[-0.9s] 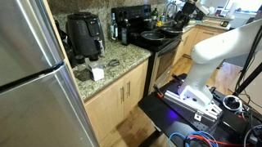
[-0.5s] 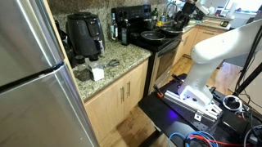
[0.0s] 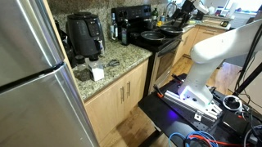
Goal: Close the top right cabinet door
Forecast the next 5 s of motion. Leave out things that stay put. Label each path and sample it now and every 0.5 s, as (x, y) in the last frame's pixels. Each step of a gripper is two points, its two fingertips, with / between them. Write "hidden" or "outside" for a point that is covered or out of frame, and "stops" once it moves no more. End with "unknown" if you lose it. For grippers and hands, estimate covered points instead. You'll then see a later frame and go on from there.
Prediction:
gripper: (179, 27)/(172, 25) (179, 16)/(171, 11) (182, 10)/(174, 5) outside outside outside outside outside outside outside outside

